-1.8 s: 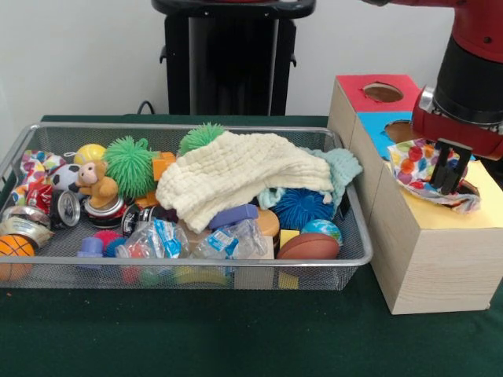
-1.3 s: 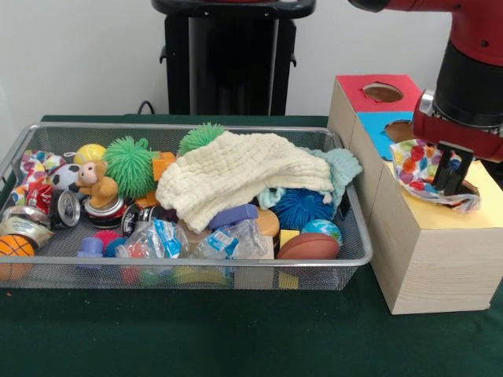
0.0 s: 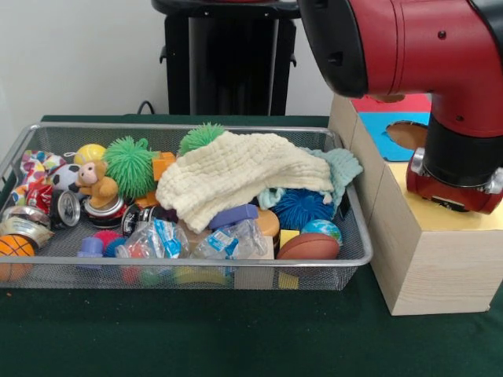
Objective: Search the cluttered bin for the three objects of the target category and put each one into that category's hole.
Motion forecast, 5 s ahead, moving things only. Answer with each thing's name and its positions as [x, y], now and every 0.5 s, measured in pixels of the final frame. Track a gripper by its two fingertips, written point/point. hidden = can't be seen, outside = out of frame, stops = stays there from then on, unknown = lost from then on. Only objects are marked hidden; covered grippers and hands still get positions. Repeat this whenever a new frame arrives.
gripper: [438, 236]/[438, 236] [439, 233]/[439, 233] [449, 196]/[449, 196] [459, 157]/[459, 157] [387, 118]/[387, 118] [310, 95]/[310, 95] [231, 95]/[231, 95] [148, 104]/[148, 104] [102, 114]/[102, 114] [84, 129]/[84, 129] [98, 144]/[70, 125]

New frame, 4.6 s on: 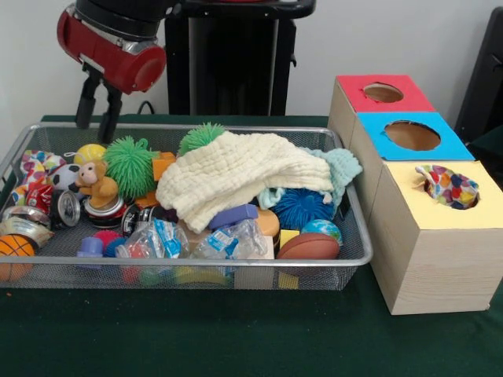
gripper: [89, 134]/[80, 128] [96, 146]/[68, 127] [89, 156]/[61, 137] [85, 159]/[58, 140] [99, 164]/[75, 147] [112, 164]/[89, 149] [104, 148]/[83, 132] [78, 130]/[57, 113] [58, 124]/[39, 106] [57, 145]/[38, 129] [60, 160]/[42, 144]

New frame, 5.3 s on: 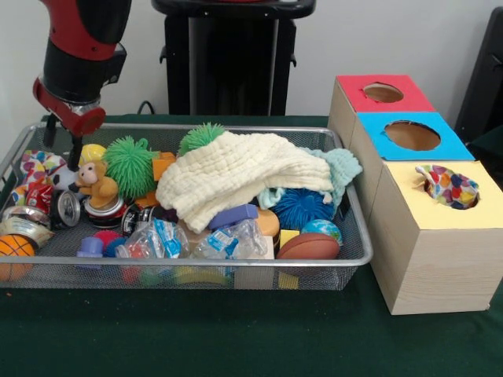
gripper: [63, 162]/[45, 146] [61, 163]/[44, 148] [50, 161]/[33, 146] [37, 166]/[20, 150] [35, 169]/[19, 153] [36, 170]/[19, 154] [37, 168]/[37, 168] [40, 164]/[40, 164] [36, 122]/[36, 122] [38, 104]/[38, 104] [60, 121]/[41, 105]

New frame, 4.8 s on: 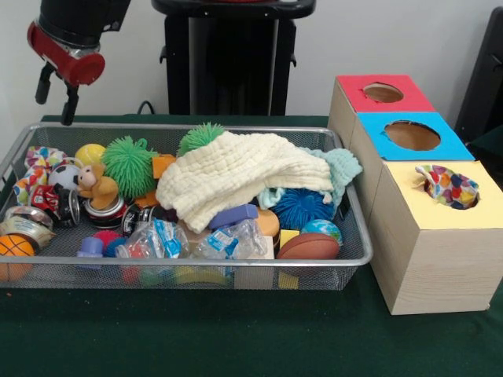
gripper: [55, 118]/[37, 101] [66, 130]/[48, 114] [79, 153]/[60, 139] [81, 157]/[63, 142] [70, 157]/[53, 142] [65, 162]/[49, 148] [60, 166]/[43, 152] [54, 166]/[48, 161] [51, 163]/[51, 163] [39, 145]/[39, 145] [41, 144]/[41, 144]

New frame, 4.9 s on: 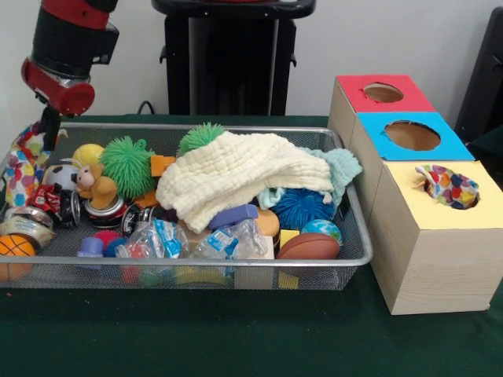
crumpled polka-dot paper: [28, 163] [61, 169] [122, 148] [186, 108] [270, 86] [373, 82] [468, 91] [491, 121] [470, 139] [451, 154] [455, 172]
gripper: [39, 143]/[39, 143] [63, 141]/[63, 141] [109, 121]/[109, 121] [180, 69]/[180, 69] [251, 40]/[251, 40] [361, 27]/[361, 27] [464, 36]/[464, 36] outside [469, 101]/[469, 101] [425, 120]/[425, 120] [423, 151]/[423, 151]

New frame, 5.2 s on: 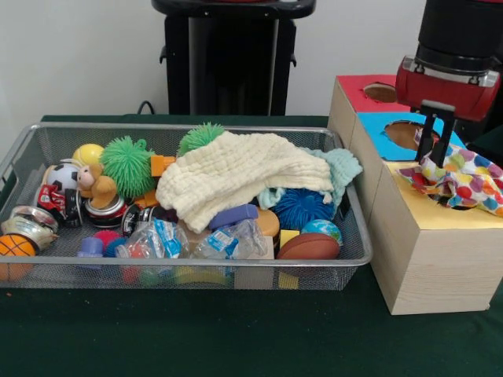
crumpled polka-dot paper: [456, 179] [465, 185] [468, 190] [467, 192] [465, 191] [464, 190] [463, 189] [459, 185] [461, 177] [468, 170] [468, 169]
gripper: [423, 164]/[423, 164] [428, 178]/[428, 178] [439, 201]/[439, 201] [440, 215]/[440, 215] [421, 242]/[421, 242] [415, 242]/[415, 242] [411, 244]/[411, 244] [407, 242]/[407, 242] [409, 230]/[409, 230] [419, 196]/[419, 196] [327, 187]/[327, 187]

